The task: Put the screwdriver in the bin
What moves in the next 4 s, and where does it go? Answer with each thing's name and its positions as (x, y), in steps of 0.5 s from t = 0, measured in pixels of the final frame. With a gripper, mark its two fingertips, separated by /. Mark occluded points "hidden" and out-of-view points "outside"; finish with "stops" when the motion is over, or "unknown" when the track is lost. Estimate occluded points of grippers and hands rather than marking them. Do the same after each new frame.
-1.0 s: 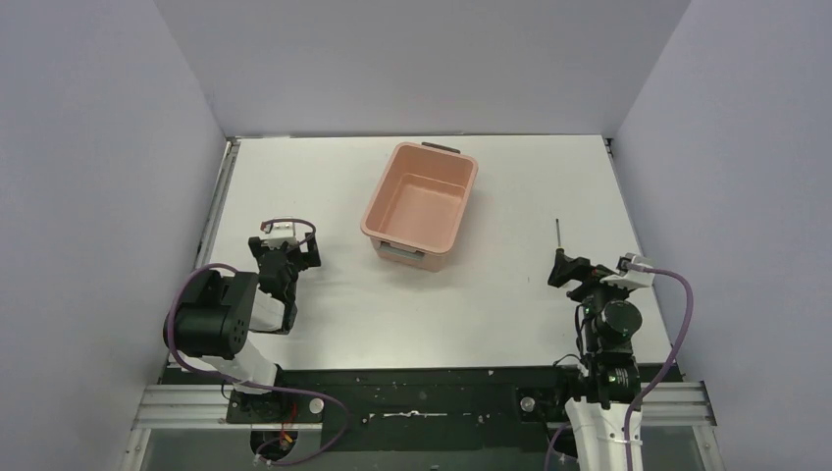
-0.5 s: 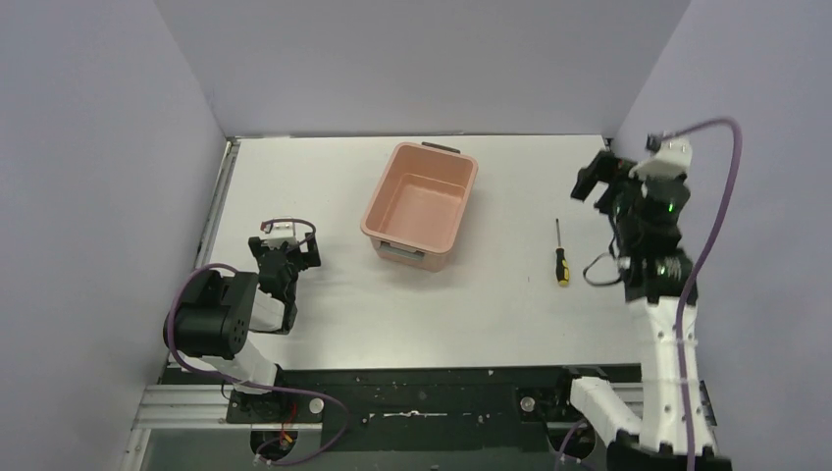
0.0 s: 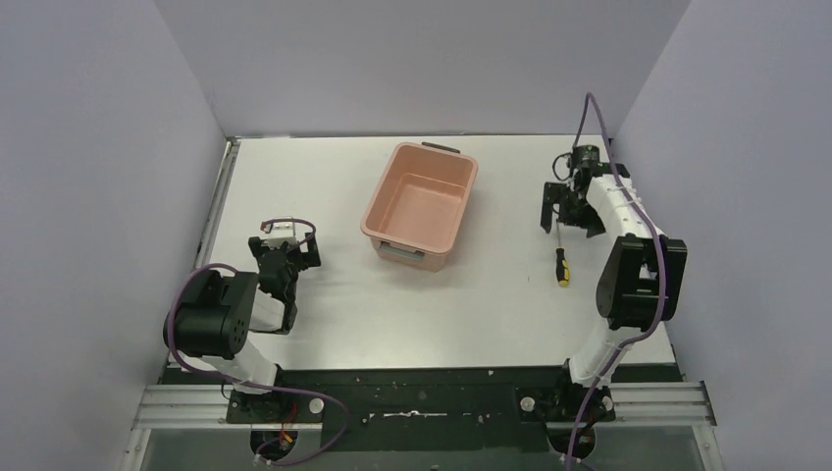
screwdriver with yellow and black handle: (560, 254) (560, 254) (576, 192) (468, 167) (421, 210) (414, 220) stops
right gripper: (546, 230)/(591, 235) (555, 260)/(568, 260) (570, 197)/(584, 200) (462, 174)/(475, 176) (416, 216)/(429, 216) (404, 218)/(434, 220) (431, 190)/(490, 197) (506, 210)/(571, 215) (524, 237)/(589, 245)

